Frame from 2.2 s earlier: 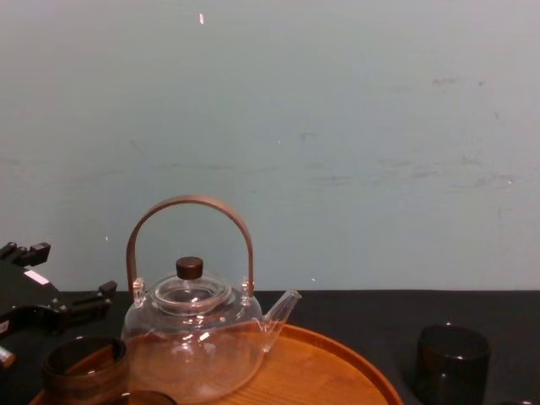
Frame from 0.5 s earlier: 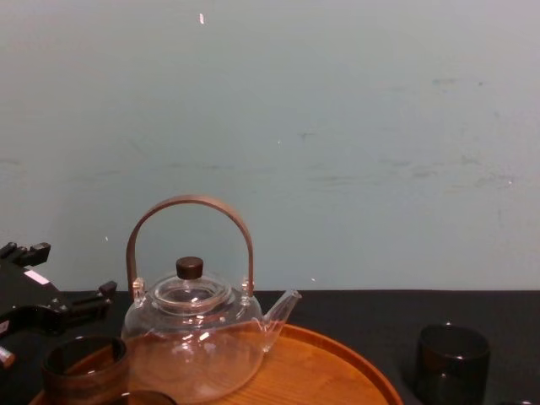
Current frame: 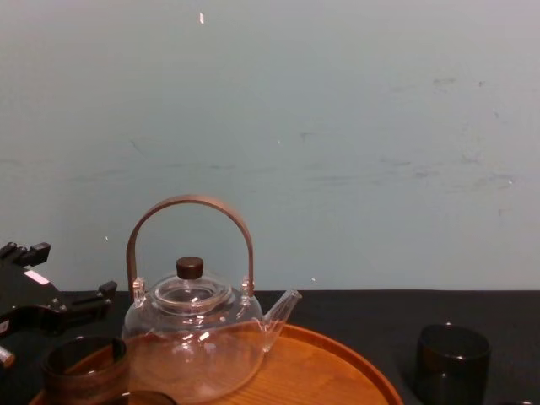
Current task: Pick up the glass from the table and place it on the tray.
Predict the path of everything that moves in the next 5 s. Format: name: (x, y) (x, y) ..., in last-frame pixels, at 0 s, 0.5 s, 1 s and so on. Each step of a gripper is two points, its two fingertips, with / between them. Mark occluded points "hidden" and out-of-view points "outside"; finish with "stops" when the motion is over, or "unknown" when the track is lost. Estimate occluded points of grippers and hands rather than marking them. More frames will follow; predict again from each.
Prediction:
dark tinted glass: (525, 403) (525, 403) (525, 403) (525, 403) (521, 403) (477, 392) (402, 375) (346, 376) (326, 387) (306, 398) (293, 403)
right gripper: outside outside outside outside (498, 403)/(526, 392) (450, 400)/(481, 352) (375, 382)/(407, 327) (318, 383)/(352, 333) (300, 392)/(331, 358) (281, 400)/(310, 383) (271, 403)/(299, 398)

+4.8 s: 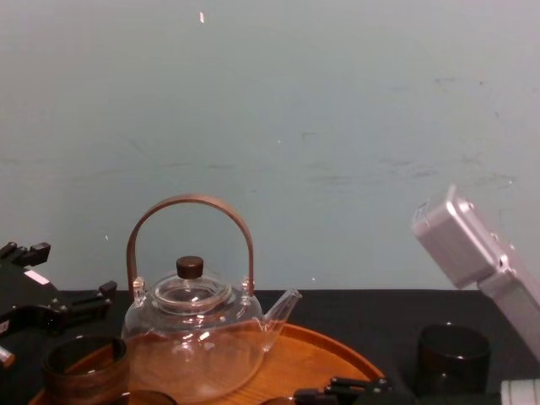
right gripper: (270, 403)/(297, 398) (271, 403)/(303, 397) (273, 403)/(308, 397) (274, 403)/(314, 396) (338, 398)/(378, 375) (402, 392)/(442, 355) (466, 385)/(506, 335) (465, 385)/(509, 342) (463, 386)/(511, 348) (462, 386)/(514, 355) (425, 380)/(473, 348)

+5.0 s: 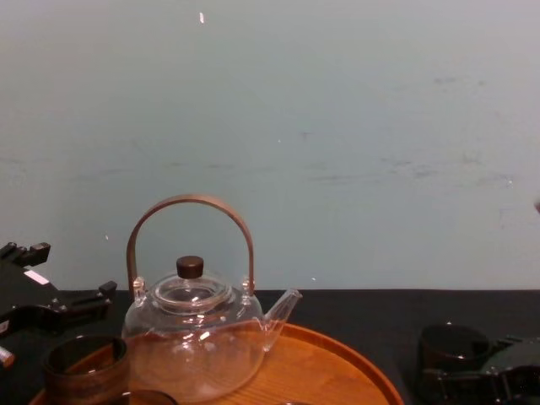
dark tinted glass: (452, 368) (452, 368) (452, 368) (452, 368) (452, 357) (434, 324) (386, 309) (349, 335) (343, 366) (340, 375) (336, 384)
right gripper: (425, 380)/(473, 348) (420, 377)/(467, 345) (421, 374)/(464, 345) (422, 374)/(463, 346) (422, 363)/(464, 335) (404, 331)/(446, 300) (354, 318)/(397, 281) (321, 346)/(360, 307) (316, 381)/(354, 339) (314, 388)/(352, 344) (312, 395)/(349, 348)

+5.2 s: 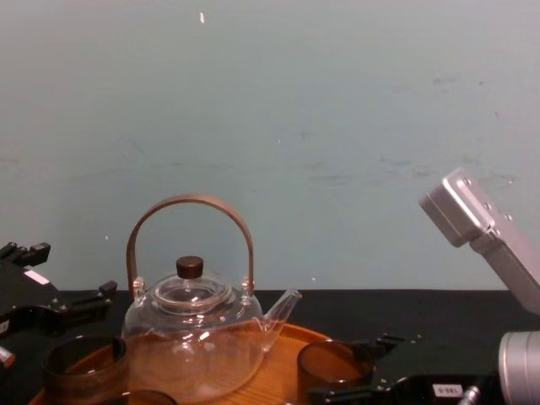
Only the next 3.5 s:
right gripper: (311, 398)/(348, 350) (310, 399)/(350, 349) (332, 390)/(377, 343) (392, 371)/(427, 325) (450, 314)/(499, 278) (487, 290)/(538, 261) (483, 313)/(538, 284) (481, 322)/(538, 293)

